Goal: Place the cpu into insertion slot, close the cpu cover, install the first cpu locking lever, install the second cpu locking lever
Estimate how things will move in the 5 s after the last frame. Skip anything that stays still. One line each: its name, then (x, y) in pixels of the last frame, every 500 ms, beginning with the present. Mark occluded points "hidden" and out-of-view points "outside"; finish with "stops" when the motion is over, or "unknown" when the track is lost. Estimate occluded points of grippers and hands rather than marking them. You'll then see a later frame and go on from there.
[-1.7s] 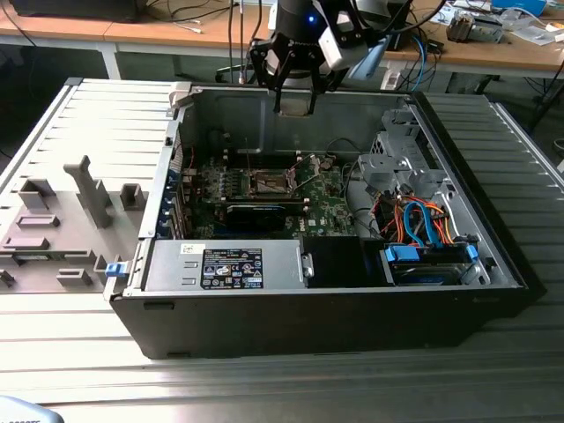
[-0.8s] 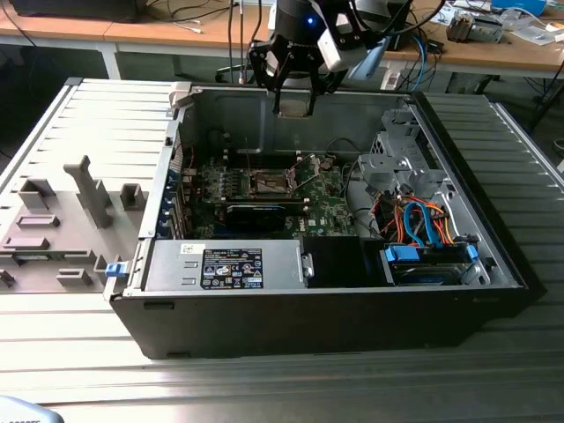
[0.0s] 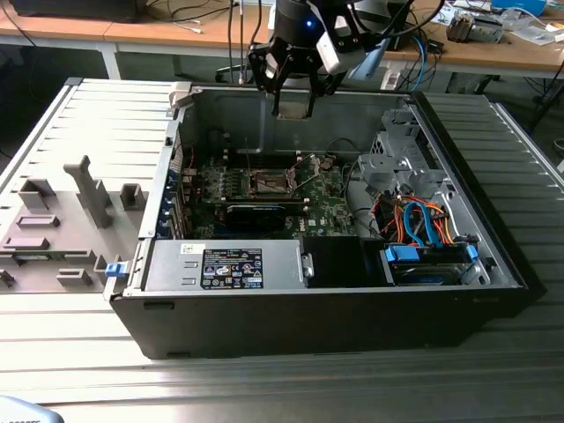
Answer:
square silver CPU: (292, 111) (291, 112) (291, 114) (289, 115) (288, 117) stops

